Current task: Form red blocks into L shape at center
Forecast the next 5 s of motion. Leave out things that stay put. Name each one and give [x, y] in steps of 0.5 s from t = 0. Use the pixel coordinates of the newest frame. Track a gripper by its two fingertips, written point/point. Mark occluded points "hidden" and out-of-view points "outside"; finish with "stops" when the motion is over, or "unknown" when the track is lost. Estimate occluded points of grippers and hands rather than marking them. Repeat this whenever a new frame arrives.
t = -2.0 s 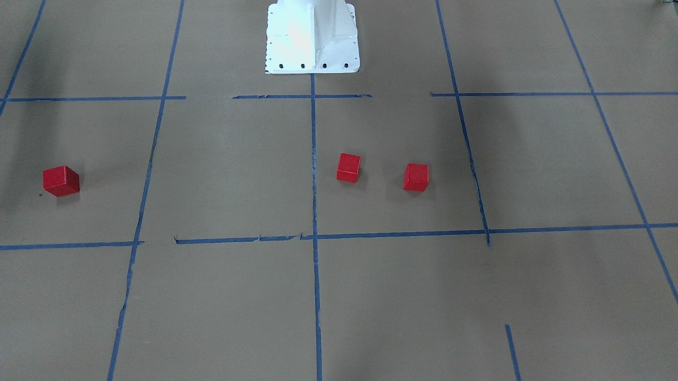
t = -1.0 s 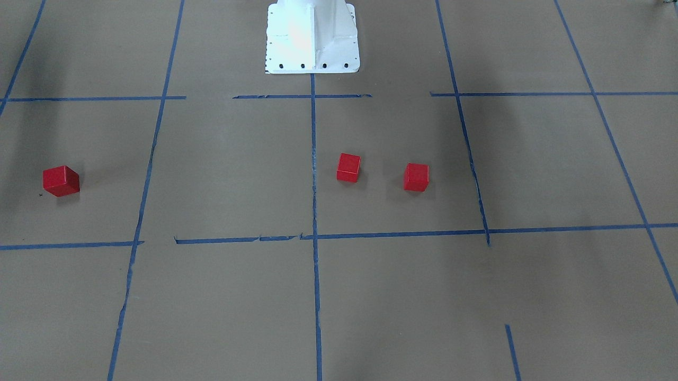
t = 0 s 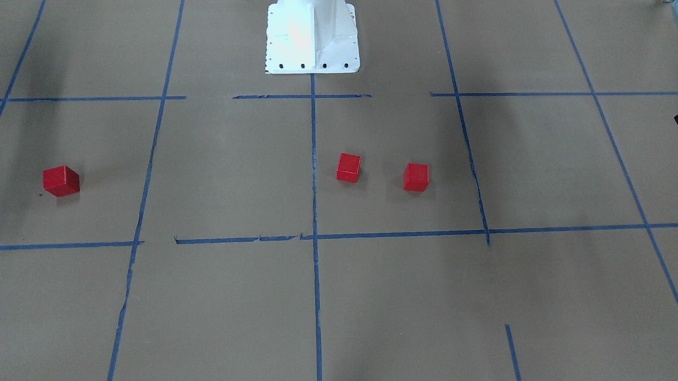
red cube: [61, 181] [61, 181] [61, 181] [61, 181] [79, 178] [135, 167] [192, 156] [242, 149] [288, 144] [309, 140] [311, 139]
robot's left gripper: outside outside/[665, 126] stops
robot's right gripper: outside outside [57, 163]/[14, 175] [81, 175]/[39, 186] [78, 177]/[41, 187] [80, 175]/[56, 182] [184, 158]/[161, 163] [283, 139]/[261, 142] [316, 140]/[295, 140] [322, 139]/[301, 140] [323, 138]/[303, 138]

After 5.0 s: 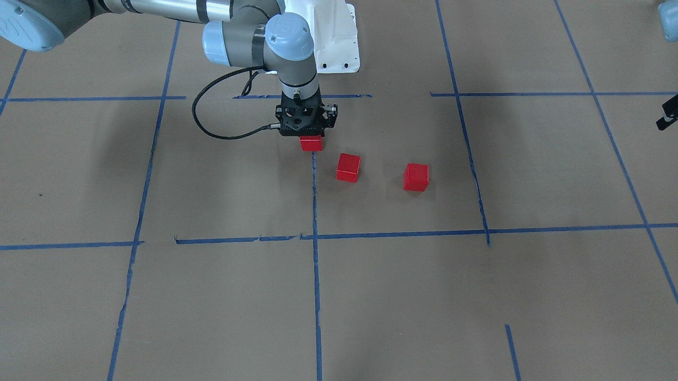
red cube: [349, 167] [349, 167] [349, 167] [349, 167] [349, 167] [349, 167] [349, 167] [349, 167] [349, 167] [341, 164] [329, 160]
robot's left gripper: outside/[662, 126] outside/[659, 126] [660, 134]/[620, 127] [523, 137]/[486, 123] [405, 140]/[369, 128] [380, 153]/[345, 145] [369, 160]/[334, 152] [366, 164]/[332, 157] [365, 168]/[335, 162] [353, 168]/[333, 165] [333, 163]/[312, 162]
robot's right gripper: [323, 138]/[303, 138] [329, 136]/[299, 137] [324, 130]/[287, 133] [242, 128]/[203, 130] [188, 129]/[147, 132] stops

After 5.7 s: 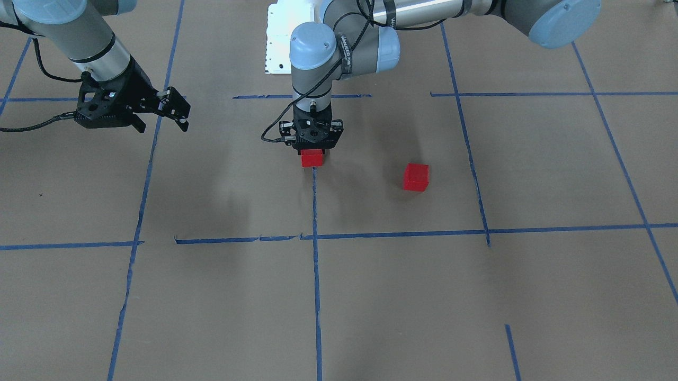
red cube: [416, 177] [416, 177] [416, 177] [416, 177] [416, 177] [416, 177] [416, 177] [416, 177] [416, 177] [402, 167] [386, 158]
robot's left gripper: [322, 151]/[301, 152] [322, 152]/[301, 153] [324, 151]/[298, 152] [333, 149]/[296, 149] [394, 177]/[357, 172] [430, 185]/[393, 181] [437, 181]/[401, 178] [435, 181]/[401, 179] [431, 181]/[402, 180] [423, 177]/[402, 176] [400, 158]/[379, 163]

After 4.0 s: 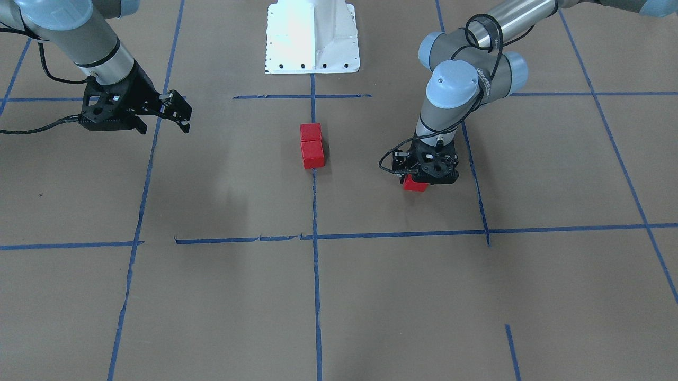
red cube: [416, 177] [401, 167] [386, 157] [370, 150] [354, 148] [346, 149] [341, 153] [338, 155] stops
robot's left gripper: [431, 181]/[402, 180] [422, 176]/[401, 176] [399, 157]/[378, 163] [368, 138]/[356, 152] [354, 139]/[352, 156] [347, 148]/[347, 165] [341, 150]/[341, 167] [340, 148]/[341, 165] [339, 145]/[339, 162] [338, 144]/[338, 161] [337, 137]/[337, 165]

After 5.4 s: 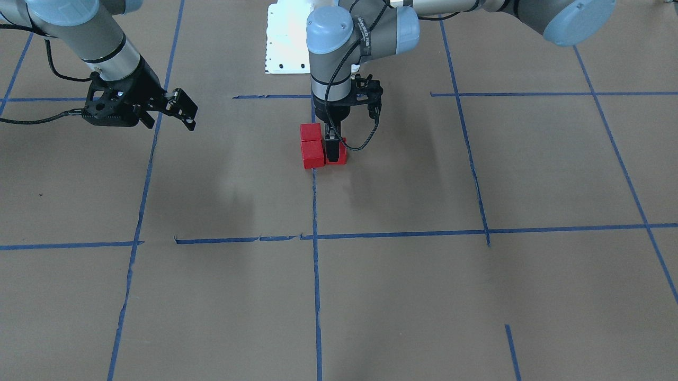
robot's left gripper: [335, 131]/[334, 160] [370, 112]/[358, 139] [452, 104]/[423, 123] [550, 116]/[509, 124] [662, 123]/[616, 121] outside outside stops
robot's right gripper: [192, 129]/[153, 128] [184, 132]/[145, 130] [146, 134]/[106, 132] [82, 120]/[38, 120] outside outside outside stops

